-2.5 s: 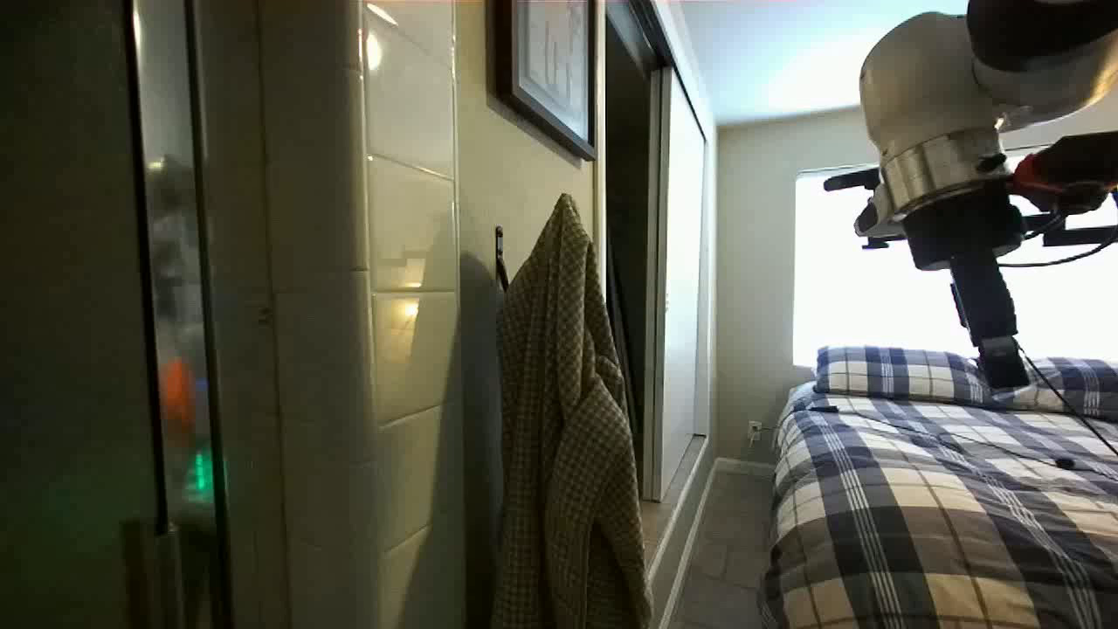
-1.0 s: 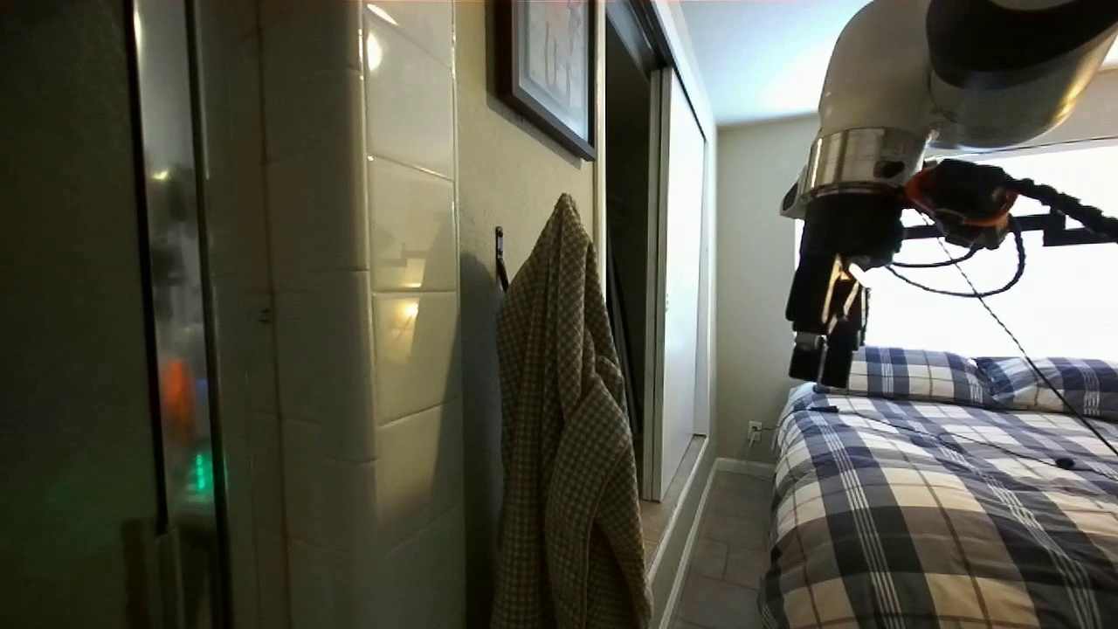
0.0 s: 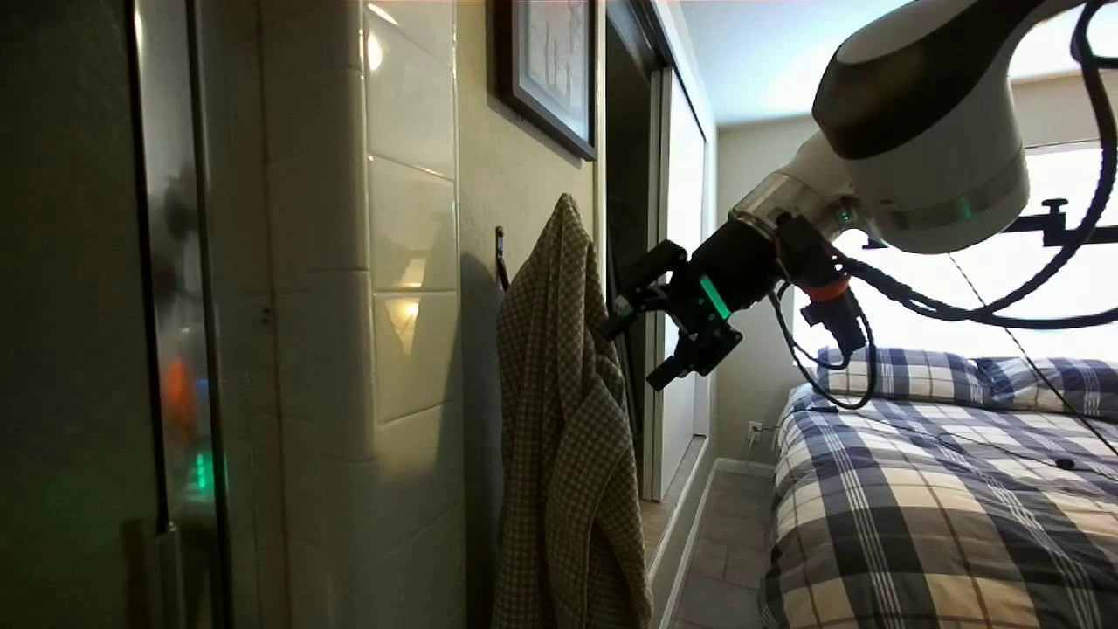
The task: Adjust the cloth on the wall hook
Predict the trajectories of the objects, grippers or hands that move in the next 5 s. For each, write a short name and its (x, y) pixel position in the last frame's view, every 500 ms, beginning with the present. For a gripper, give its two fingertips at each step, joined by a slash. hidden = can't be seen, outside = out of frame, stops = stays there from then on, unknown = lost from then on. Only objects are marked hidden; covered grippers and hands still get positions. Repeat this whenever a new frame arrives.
checkered beige cloth: (568, 437) (568, 437) (568, 437) (568, 437) (568, 437) (568, 437) (567, 437) (564, 437) (568, 434) (583, 428) (601, 429)
gripper: (650, 385)/(604, 338) (637, 386)/(600, 338) (642, 392)/(604, 347) (647, 391)/(613, 352) (633, 387)/(611, 361) (631, 384)/(611, 356) (620, 386)/(604, 361) (604, 391)/(599, 385) (592, 359)/(591, 357) (583, 277)/(582, 276) (573, 238)/(572, 236)

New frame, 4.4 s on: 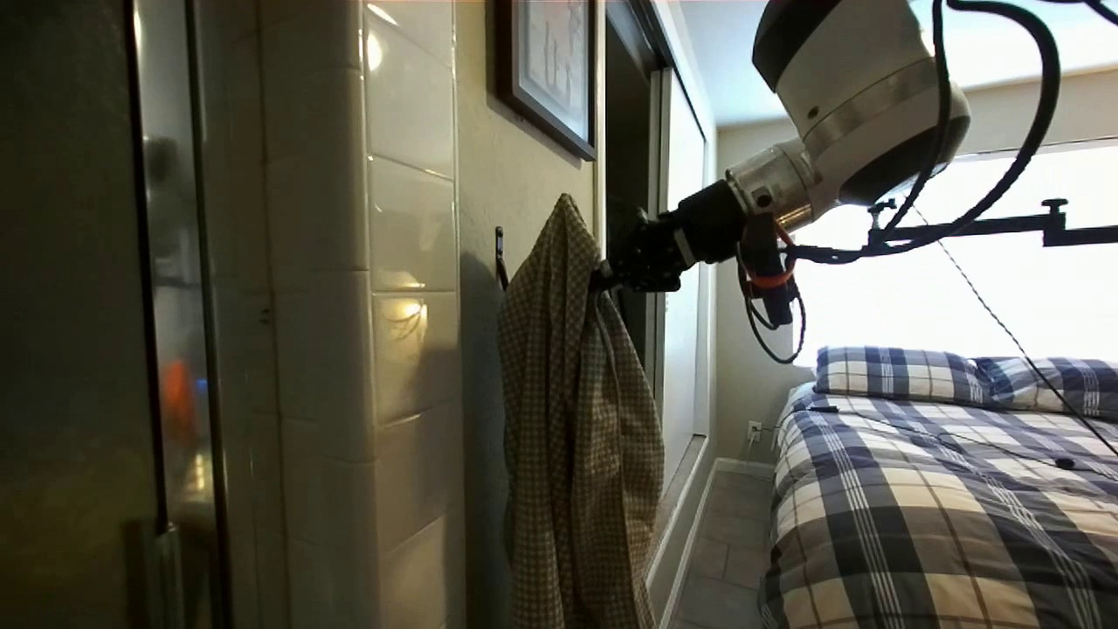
checkered beige cloth: (578, 428) (601, 430) (594, 427) (590, 426) (587, 422) (582, 412) (575, 411) stops
gripper: (586, 292)/(585, 290) (573, 241)/(572, 240) (577, 231)/(575, 229) (578, 232)/(577, 230) (581, 229)/(579, 228) (574, 157)/(573, 156) (539, 146)/(538, 146) (518, 186)/(517, 186) (517, 214)/(516, 214) (520, 213)/(514, 208) (530, 157)/(515, 147)

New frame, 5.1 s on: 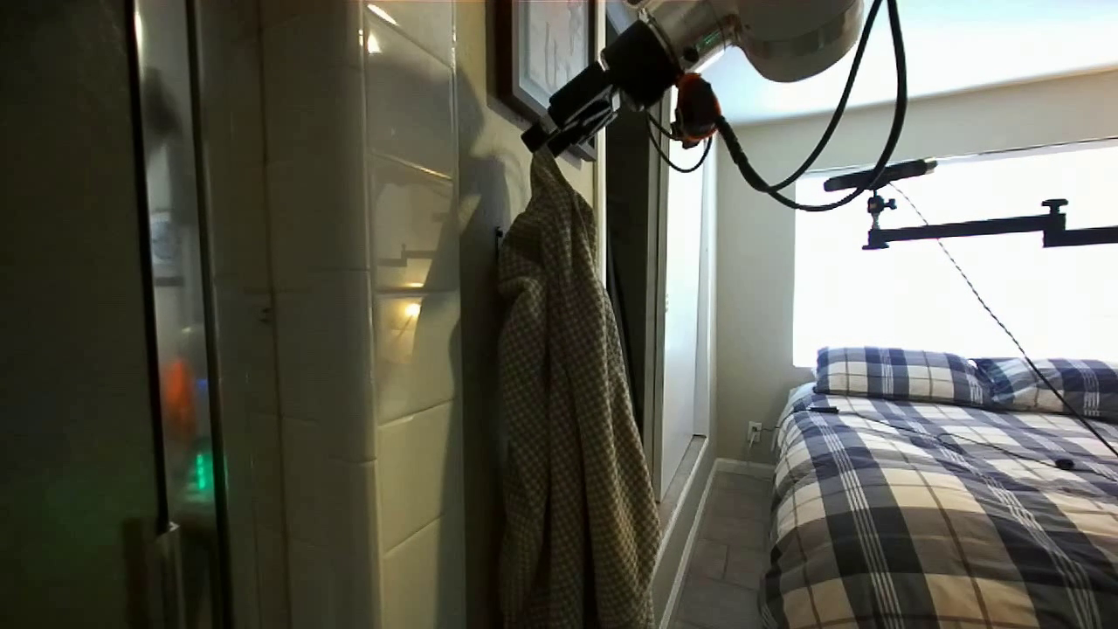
gripper: (541, 157)/(526, 146) (577, 169)/(568, 147) (592, 187)/(586, 163) (608, 209)/(601, 182) (625, 242)/(608, 213) (611, 261)/(581, 220) (605, 272)/(573, 219) (593, 271)/(568, 227) (580, 256)/(572, 241) (591, 204)/(589, 200) (581, 185)/(580, 182)

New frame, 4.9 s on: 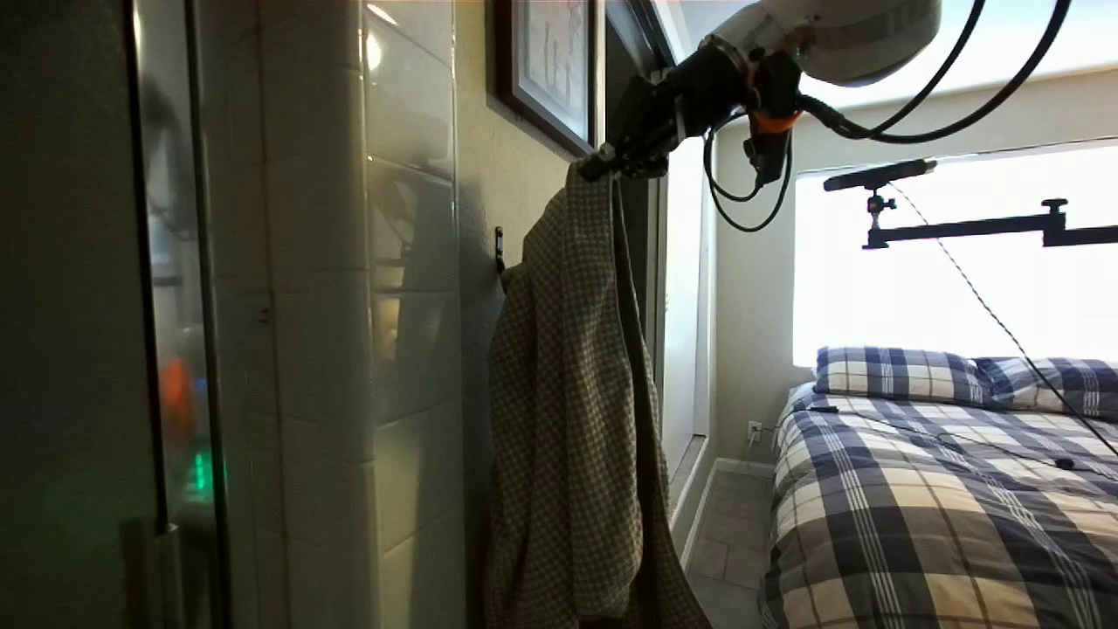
checkered beige cloth: (578, 418) (571, 419) (574, 417) (565, 406) (557, 398) (558, 405) (560, 407) (559, 410) (554, 425) (547, 444) (542, 460)
gripper: (587, 185)/(586, 181) (562, 199)/(561, 197) (557, 194)/(557, 193) (551, 163)/(551, 163) (547, 140)/(546, 140) (527, 172)/(527, 172) (504, 185)/(503, 184) (494, 194)/(493, 193) (496, 211)/(486, 201) (528, 183)/(507, 157) (560, 154)/(544, 115)

